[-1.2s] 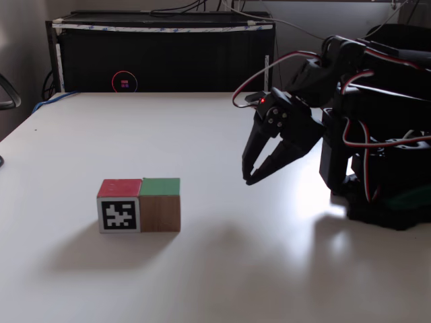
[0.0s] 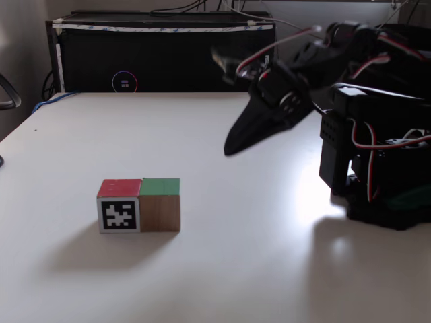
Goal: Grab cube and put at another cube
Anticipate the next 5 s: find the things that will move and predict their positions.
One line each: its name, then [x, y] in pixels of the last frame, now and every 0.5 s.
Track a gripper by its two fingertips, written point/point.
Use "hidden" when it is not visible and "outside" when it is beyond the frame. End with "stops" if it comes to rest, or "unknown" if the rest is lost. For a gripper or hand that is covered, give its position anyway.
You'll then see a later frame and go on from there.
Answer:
wooden cube with green top: [160, 205] [160, 205] [160, 205] [160, 205] [160, 205] [160, 205] [160, 205] [160, 205] [160, 204] [158, 202] [155, 197]
gripper: [227, 157]/[227, 157] [226, 133]/[225, 133] [217, 119]/[218, 128] [194, 117]/[190, 136] [177, 133]/[172, 154] [173, 149]/[170, 173] [169, 163]/[164, 190] [172, 178]/[166, 208] [169, 184]/[163, 213] [156, 193]/[151, 210] [155, 192]/[147, 209]

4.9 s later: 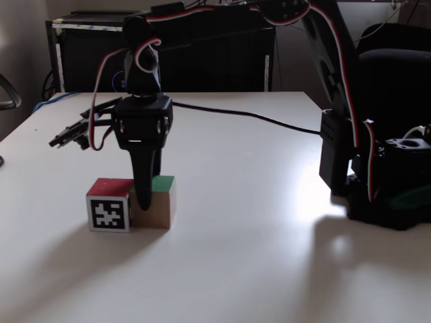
wooden cube with green top: [153, 201] [163, 179] [135, 162] [122, 158] [115, 157] [115, 152] [115, 156] [112, 166] stops
gripper: [153, 193]/[146, 209] [163, 170]/[156, 185] [142, 143]/[129, 154] [120, 152]/[104, 163] [120, 147]/[104, 158] [120, 142]/[103, 152] [121, 145]/[102, 156] [121, 154]/[99, 168] [124, 140]/[102, 152] [160, 83]/[140, 86] [194, 14]/outside

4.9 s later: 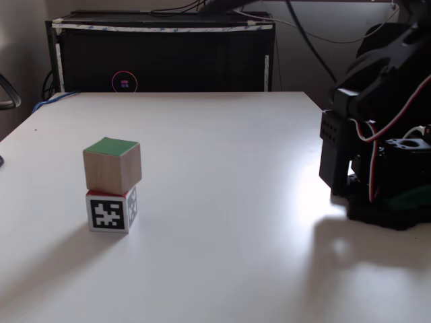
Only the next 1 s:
gripper: [196, 16]/outside [198, 71]/[177, 48] [215, 147]/[215, 147]

